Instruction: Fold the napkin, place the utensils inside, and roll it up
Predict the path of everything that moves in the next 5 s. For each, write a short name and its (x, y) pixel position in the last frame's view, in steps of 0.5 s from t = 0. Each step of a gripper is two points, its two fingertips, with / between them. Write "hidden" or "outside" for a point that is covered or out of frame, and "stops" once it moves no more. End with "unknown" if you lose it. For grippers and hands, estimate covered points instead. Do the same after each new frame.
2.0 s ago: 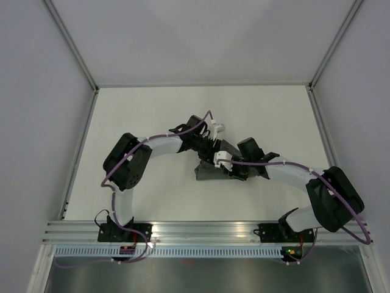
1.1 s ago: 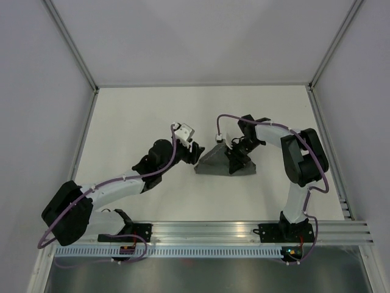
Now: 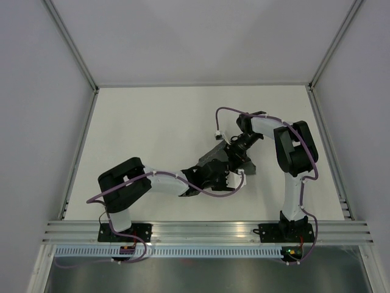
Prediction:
dark grey napkin: (224, 162) (224, 162) (224, 163) (225, 165) (225, 168) (225, 170) (224, 170) (224, 170) (224, 170) (223, 168) (223, 166)
robot's left gripper: (225, 166)/(226, 180) (227, 169)/(228, 173) (227, 170)/(228, 172) (229, 171)/(229, 173) (227, 174)/(227, 175) (227, 174)/(227, 175) (226, 175)/(227, 176) (226, 175)/(227, 175) (226, 174)/(227, 175) (222, 170)/(225, 173) (199, 150)/(206, 151)
robot's right gripper: (230, 172)/(230, 170) (229, 172)/(230, 170) (230, 172)/(230, 170) (235, 163)/(237, 159) (245, 151)/(248, 146) (245, 165)/(247, 157) (234, 179)/(235, 170) (229, 182)/(229, 173) (228, 180)/(228, 172) (227, 177)/(227, 172) (227, 173)/(227, 169)

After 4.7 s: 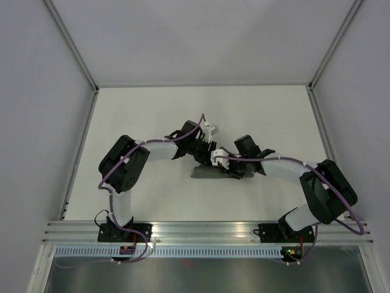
robot's left gripper: (214, 163)/(219, 165) (187, 146)/(195, 147) (208, 152)/(216, 164) (219, 162)/(222, 178) (226, 165)/(227, 172) (228, 168)/(229, 171) (228, 170)/(229, 173) (227, 173)/(227, 175) (226, 177)/(226, 178) (223, 174)/(225, 176) (203, 153)/(210, 157)
robot's right gripper: (226, 176)/(227, 171) (227, 172)/(227, 169) (227, 170)/(227, 168) (227, 170)/(227, 168) (227, 170)/(227, 168) (230, 169)/(231, 165) (246, 155)/(249, 149) (239, 177)/(241, 166) (229, 180)/(230, 172) (228, 178)/(228, 174) (228, 172)/(228, 169)

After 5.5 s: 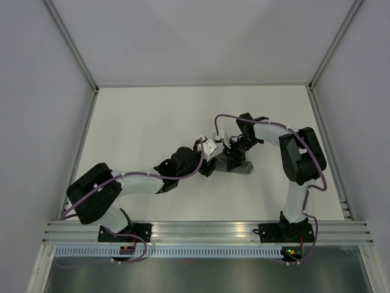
dark grey napkin: (223, 165) (223, 164) (223, 163) (225, 163) (225, 166) (227, 170) (225, 172) (224, 173) (224, 173) (221, 171) (218, 165)
robot's left gripper: (210, 151)/(219, 162) (220, 163)/(223, 178) (225, 160)/(227, 173) (227, 165)/(227, 168) (226, 168)/(226, 170) (231, 172)/(231, 174) (226, 174)/(227, 176) (226, 174)/(227, 176) (226, 175)/(227, 176) (222, 171)/(225, 174) (194, 131)/(202, 132)
robot's right gripper: (228, 169)/(228, 166) (228, 169)/(228, 167) (228, 169)/(228, 166) (230, 170)/(230, 165) (248, 153)/(250, 148) (252, 159)/(256, 150) (235, 175)/(237, 162) (230, 182)/(231, 169) (230, 180)/(231, 168) (228, 174)/(229, 170) (225, 170)/(226, 166)

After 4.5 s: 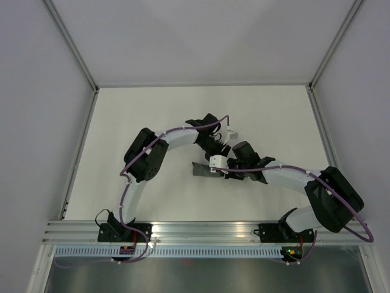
dark grey napkin: (221, 171) (218, 164) (212, 150) (208, 148) (205, 147) (205, 144) (204, 142) stops
robot's left gripper: (221, 169)/(225, 172) (192, 129)/(199, 129) (178, 139)/(186, 136) (191, 145)/(201, 140) (192, 141)/(201, 136) (199, 136)/(199, 136) (202, 133)/(202, 133) (202, 132)/(202, 132) (200, 132)/(204, 132) stops
robot's right gripper: (228, 174)/(229, 170) (225, 169)/(225, 166) (216, 158)/(218, 155) (207, 151)/(209, 149) (204, 151)/(207, 149) (205, 150)/(210, 147) (214, 137)/(223, 134) (221, 136)/(226, 135) (214, 138)/(217, 138) (204, 140)/(205, 140) (204, 143)/(204, 143)

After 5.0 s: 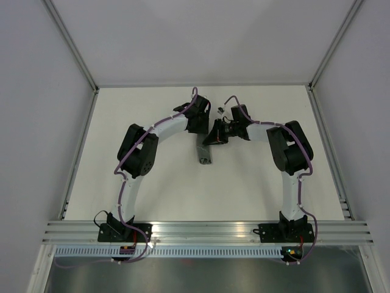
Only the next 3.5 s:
robot's left gripper: (198, 132)/(207, 133) (198, 130)/(208, 130) (196, 126)/(204, 125) (197, 129)/(202, 129) (197, 128)/(204, 128) (198, 127)/(206, 126) (179, 102)/(191, 101) (154, 118)/(172, 117)
robot's right gripper: (204, 143)/(204, 143) (207, 143)/(207, 143) (207, 143)/(207, 143) (207, 143)/(207, 143) (205, 136)/(206, 136) (205, 135)/(206, 135) (215, 114)/(219, 115) (264, 97)/(282, 95)

